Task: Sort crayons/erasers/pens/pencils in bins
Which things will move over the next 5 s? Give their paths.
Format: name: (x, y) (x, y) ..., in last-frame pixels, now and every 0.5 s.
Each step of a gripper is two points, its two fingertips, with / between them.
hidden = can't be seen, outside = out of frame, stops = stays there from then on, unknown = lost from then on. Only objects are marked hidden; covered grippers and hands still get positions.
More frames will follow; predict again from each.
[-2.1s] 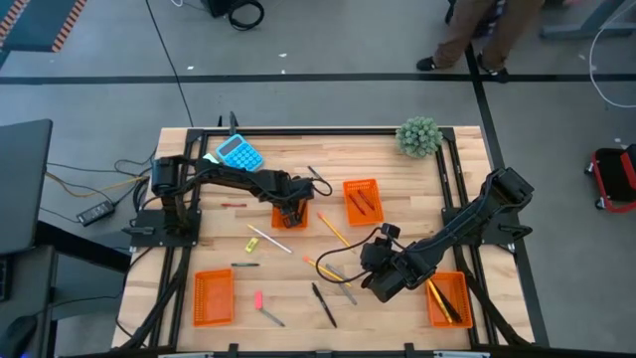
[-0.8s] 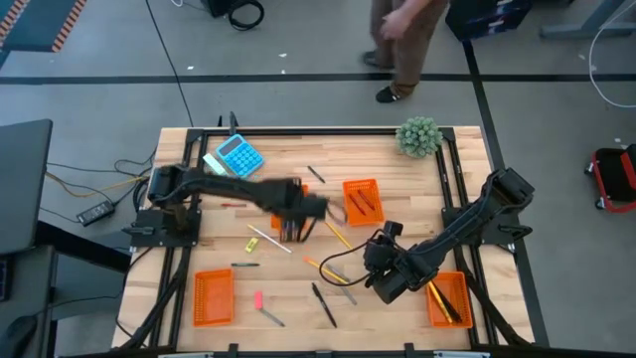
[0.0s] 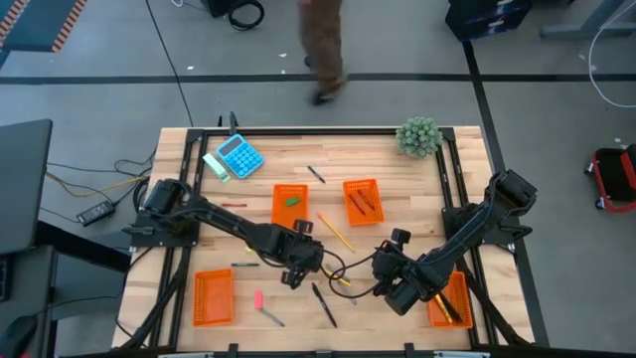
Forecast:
yellow pencil: (328, 272) (328, 272) (328, 272) (324, 267) (320, 262) (301, 264) (281, 271) (257, 284) (234, 297) (218, 295) (203, 292)
gray crayon: (337, 272) (337, 272) (337, 272) (342, 257) (348, 241) stops
robot's left gripper: (309, 249)/(306, 260) (310, 255)/(306, 266) (310, 252)/(307, 262) (309, 257)/(308, 259) (301, 258)/(301, 261) (283, 263)/(282, 265) (257, 267)/(256, 269) (223, 277)/(221, 279) (206, 276)/(205, 278) (186, 267)/(185, 268) (178, 270)/(176, 272)

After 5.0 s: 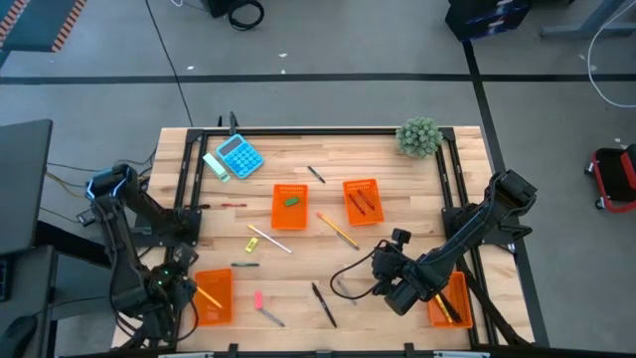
robot's left gripper: (178, 270)/(176, 272) (183, 276)/(181, 278) (188, 280)/(184, 284) (200, 286)/(197, 288) (236, 271)/(235, 274) (250, 238)/(249, 243) (244, 226)/(241, 235) (255, 223)/(253, 230) stops

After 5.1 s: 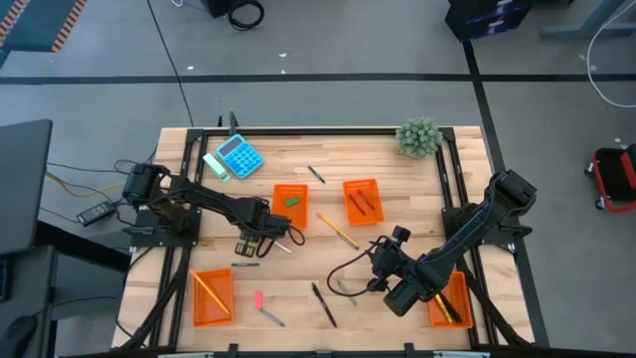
white pencil: (269, 239) hidden hidden hidden (235, 266) (228, 267) (223, 267) hidden (220, 266) stops
robot's left gripper: (256, 227)/(254, 232) (254, 230)/(253, 231) (246, 230)/(245, 232) (226, 231)/(225, 232) (214, 253)/(213, 254) (209, 259)/(209, 259) (223, 260)/(223, 260) (253, 269)/(252, 270) (260, 268)/(257, 274) (255, 264)/(250, 275) (251, 269)/(248, 281)

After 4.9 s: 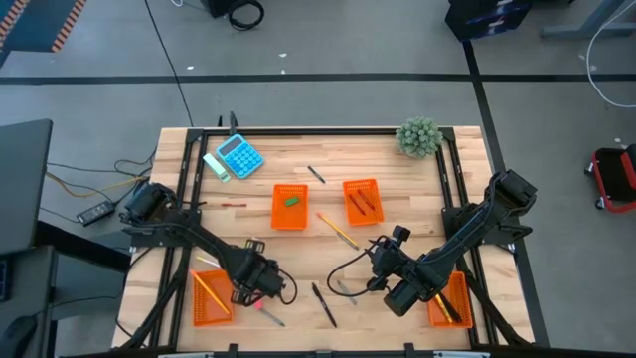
robot's left gripper: (252, 269)/(249, 281) (248, 273)/(245, 284) (248, 270)/(246, 279) (246, 273)/(245, 282) (246, 275)/(245, 282) (246, 276)/(246, 276) (246, 275)/(246, 275) (259, 273)/(259, 273) (257, 269)/(257, 269) (245, 276)/(244, 276) (230, 294)/(230, 294)

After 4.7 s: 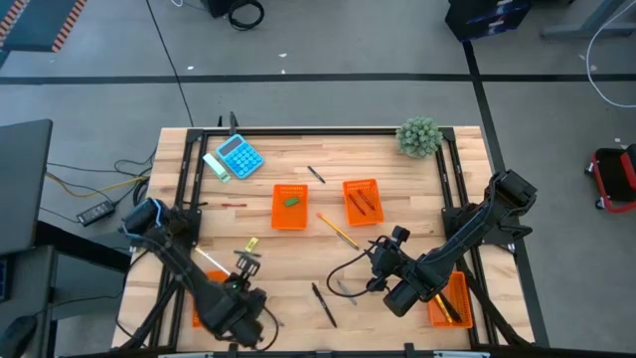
white pencil: (215, 263) (210, 275) (207, 284) (207, 285) (209, 287) stops
robot's left gripper: (239, 284)/(238, 284) (227, 298)/(227, 298) (227, 312)/(226, 312) (223, 302)/(223, 303) (247, 291)/(247, 291) (273, 265)/(273, 266) (256, 247)/(256, 250) (245, 247)/(244, 256) (241, 249)/(241, 259) (241, 249)/(241, 256) (243, 252)/(243, 254)

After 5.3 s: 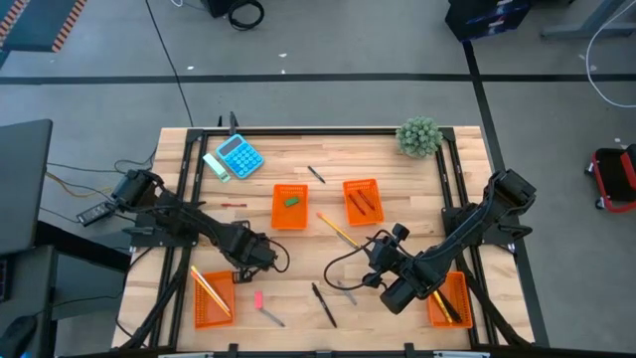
dark green crayon: hidden hidden hidden hidden hidden (358, 209) (363, 200) (362, 199) (359, 196) stops
robot's left gripper: (248, 253)/(248, 257) (273, 254)/(273, 257) (292, 230)/(291, 233) (321, 224)/(321, 227) (344, 216)/(343, 218) (354, 206)/(353, 208) (356, 187)/(355, 189) (353, 192)/(352, 194) (353, 192)/(352, 194) (348, 189)/(347, 190) (338, 203)/(338, 203)
robot's right gripper: (363, 245)/(367, 238) (367, 243)/(371, 236) (370, 243)/(374, 236) (369, 248)/(373, 241) (381, 263)/(385, 255) (381, 263)/(385, 254) (380, 262)/(384, 254) (380, 262)/(384, 253) (377, 257)/(382, 249) stops

